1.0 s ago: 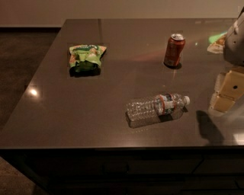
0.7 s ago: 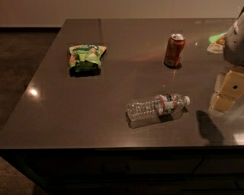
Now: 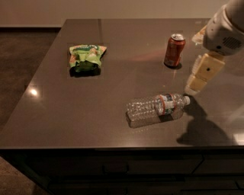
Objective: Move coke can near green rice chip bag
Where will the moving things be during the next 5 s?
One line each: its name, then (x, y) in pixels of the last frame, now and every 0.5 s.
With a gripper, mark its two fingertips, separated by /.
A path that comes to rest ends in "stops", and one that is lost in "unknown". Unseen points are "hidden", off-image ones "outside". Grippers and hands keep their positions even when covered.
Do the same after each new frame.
red coke can: (174, 51) (174, 51) (174, 51) (174, 51) (174, 51) (174, 51) (174, 51) (169, 49) (157, 47) (138, 47) (126, 49)
robot gripper: (190, 93)/(193, 40) (175, 73)/(190, 32) (167, 62)/(190, 29) (163, 55)/(187, 28) (161, 50)/(185, 27) (161, 49)/(182, 30) (164, 47)/(175, 37) (161, 45)/(168, 38) (149, 43)/(155, 36) (130, 44)/(135, 36) (119, 47)/(123, 38)

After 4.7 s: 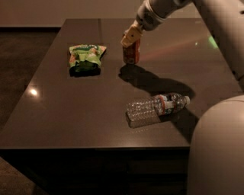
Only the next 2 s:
red coke can: (132, 47) (124, 50) (116, 53) (115, 55) (115, 55)
robot gripper: (124, 44)/(128, 36) (116, 48)/(121, 39) (109, 51)/(113, 43) (108, 56)/(113, 43) (105, 61)/(116, 37)

